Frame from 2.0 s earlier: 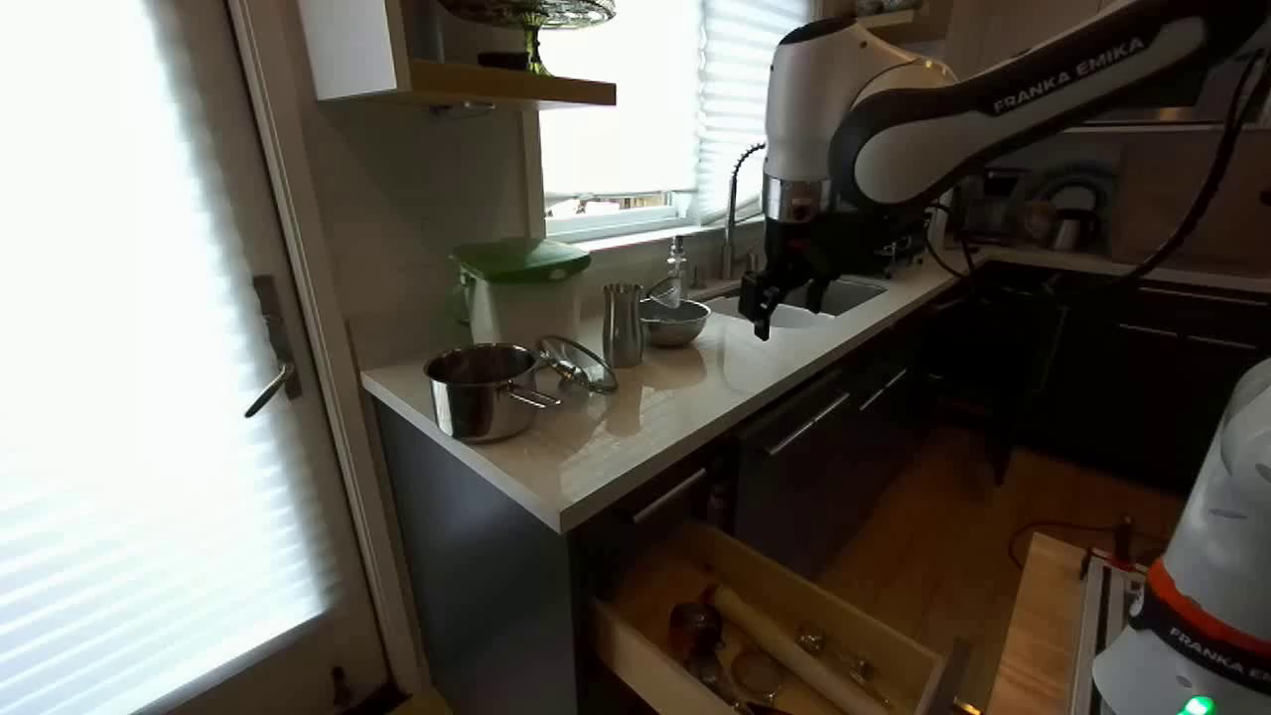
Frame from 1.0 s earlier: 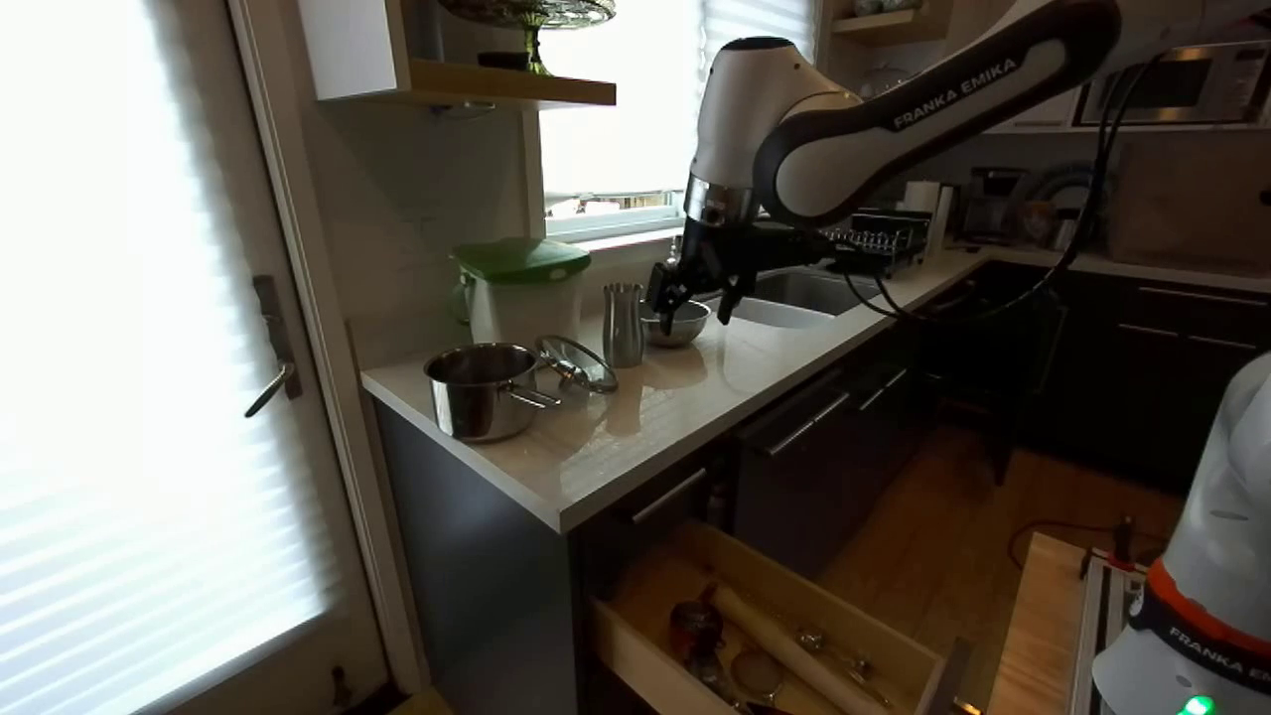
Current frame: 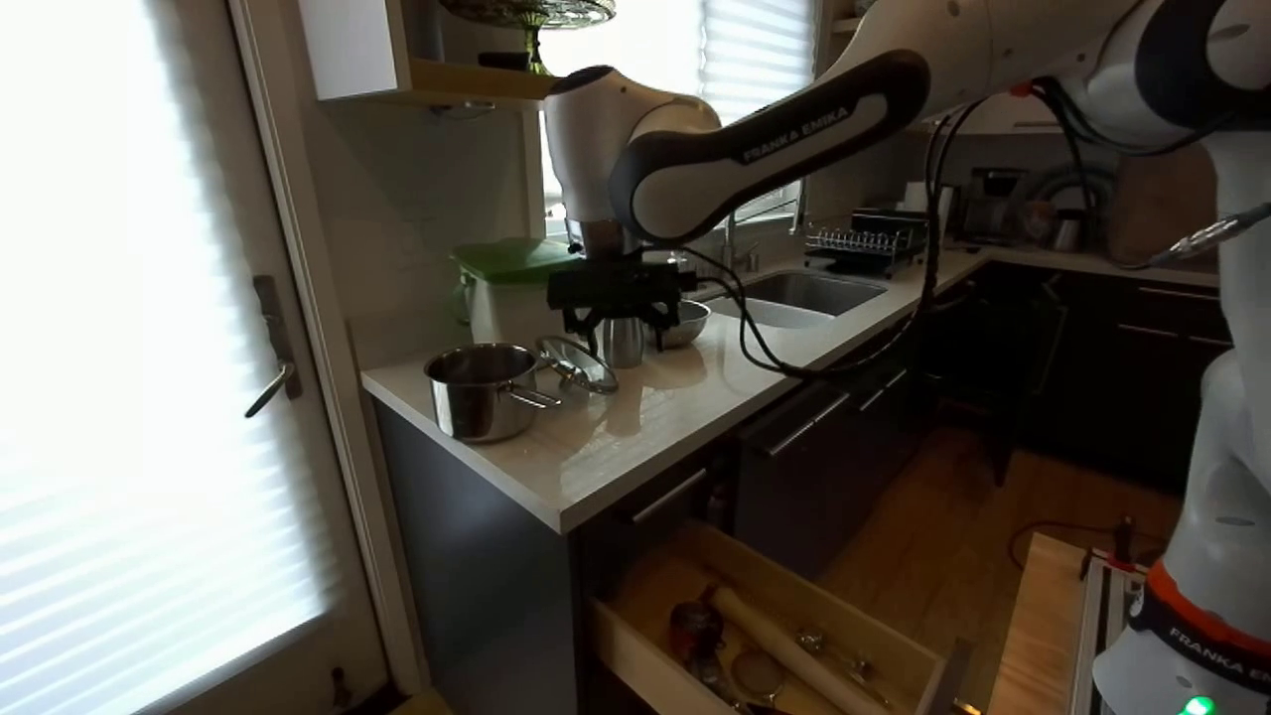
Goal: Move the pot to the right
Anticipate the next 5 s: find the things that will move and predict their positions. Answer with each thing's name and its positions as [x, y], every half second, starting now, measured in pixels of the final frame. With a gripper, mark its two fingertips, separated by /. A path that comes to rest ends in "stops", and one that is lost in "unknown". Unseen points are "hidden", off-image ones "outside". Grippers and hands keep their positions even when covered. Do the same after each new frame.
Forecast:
gripper: [659, 345]/[599, 349] [654, 348]/[594, 349] [598, 391]/[548, 374] [558, 365]/[513, 336] [549, 374]/[500, 346] [562, 370]/[513, 345] [559, 380]/[511, 356] [551, 395]/[511, 376] [547, 397]/[535, 392] [562, 394]/[560, 393] [551, 381]/[549, 380]

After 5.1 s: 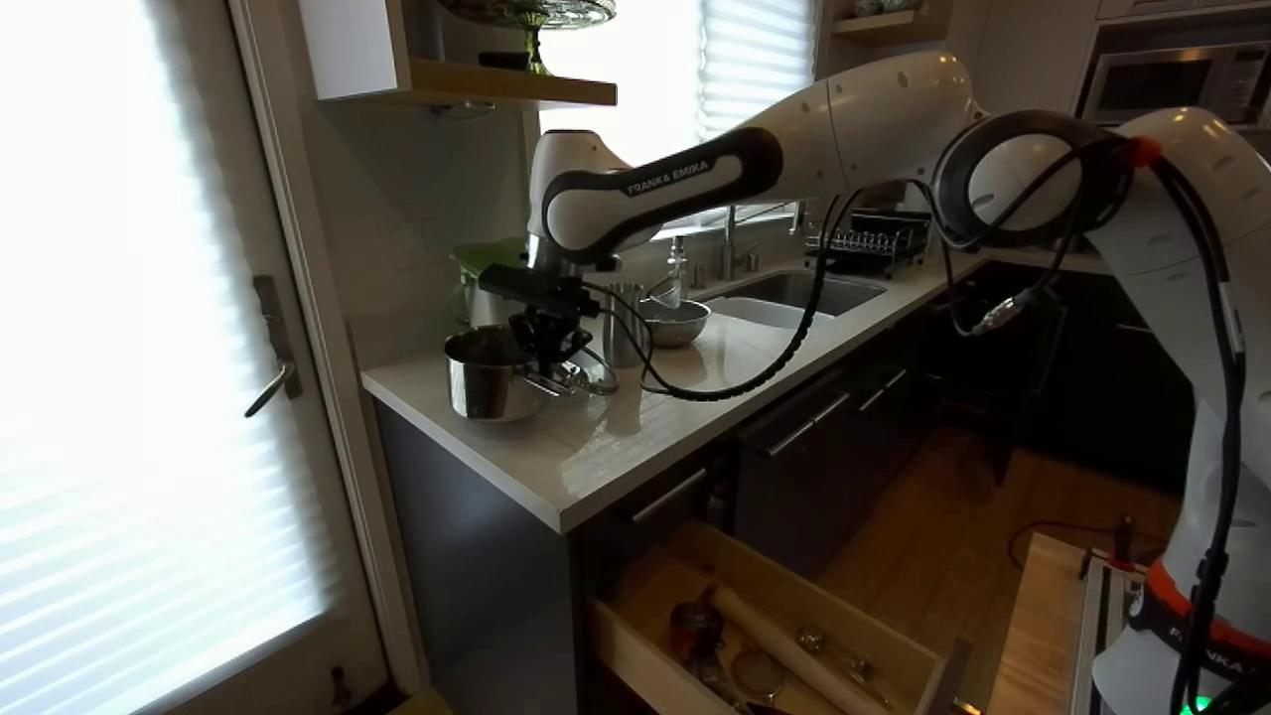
stainless steel pot: [496, 373] [519, 368] [542, 363] [567, 358] [617, 366] [661, 373] [690, 372] [701, 365] [730, 352] [743, 351] [752, 345]
gripper: [549, 378]/[546, 378] [538, 361]/[535, 359] [569, 348]/[566, 347] [620, 361]/[617, 360] [665, 369]/[663, 368] [685, 380]/[683, 379] [723, 370]/[721, 369] [723, 369]/[722, 368] [743, 362]/[742, 360] [753, 361]/[753, 360] [769, 354]/[768, 353]

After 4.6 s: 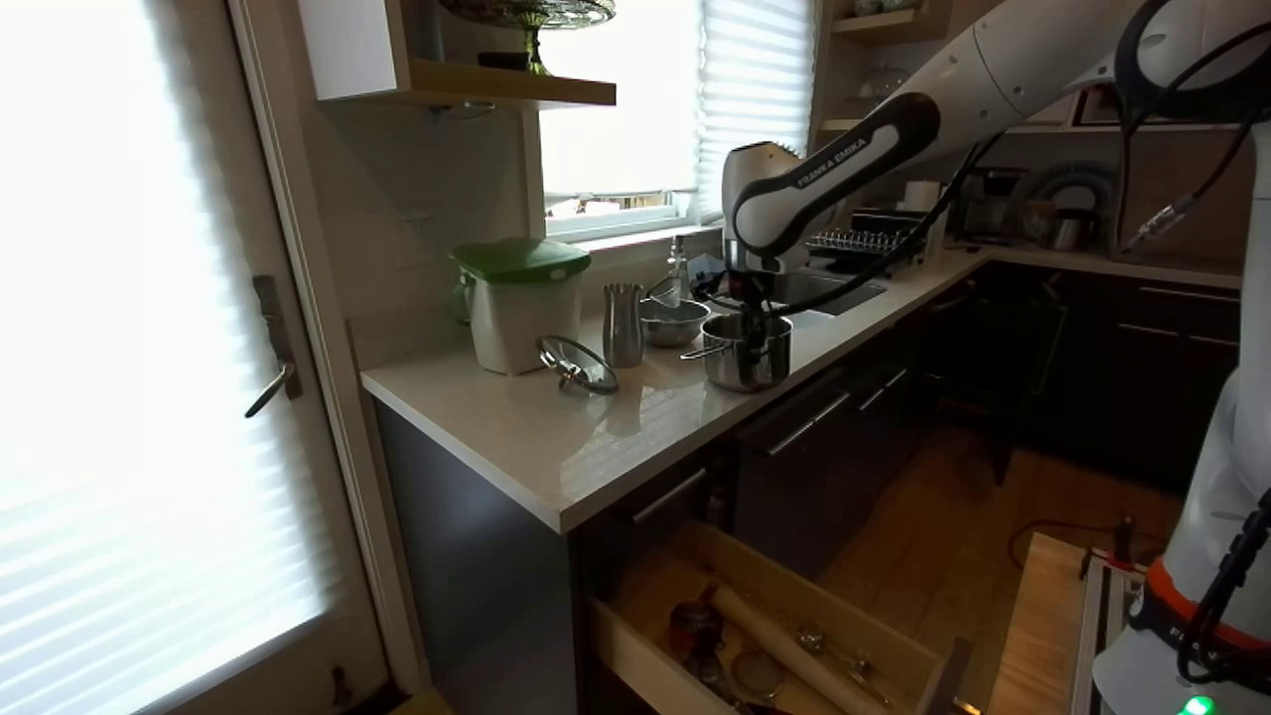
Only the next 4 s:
stainless steel pot: [745, 352] [753, 343] [763, 338] [785, 324] stops
gripper: [755, 362]/[754, 361] [771, 351]/[770, 350] [768, 350]/[768, 349] [797, 335]/[797, 334] [787, 327]/[786, 326] [789, 328]/[788, 327] [790, 329]/[790, 328] [789, 323]/[787, 318] [786, 290]/[778, 273]

